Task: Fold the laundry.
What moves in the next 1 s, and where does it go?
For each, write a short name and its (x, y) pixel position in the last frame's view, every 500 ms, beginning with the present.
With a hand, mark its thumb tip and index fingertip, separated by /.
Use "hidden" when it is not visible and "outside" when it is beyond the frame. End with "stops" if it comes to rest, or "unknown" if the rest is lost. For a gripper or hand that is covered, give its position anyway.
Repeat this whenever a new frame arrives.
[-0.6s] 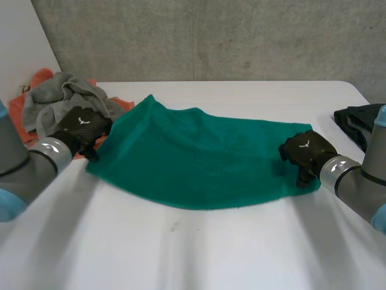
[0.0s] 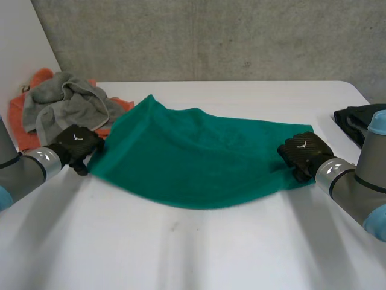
green towel: (199, 156) (200, 152) (209, 152)
left black-gloved robot hand: (84, 173)/(100, 150) (93, 153)/(101, 143) (92, 136)/(96, 127)
right black-gloved robot hand: (297, 177)/(288, 164) (302, 167)/(296, 158) (292, 137)/(285, 129)

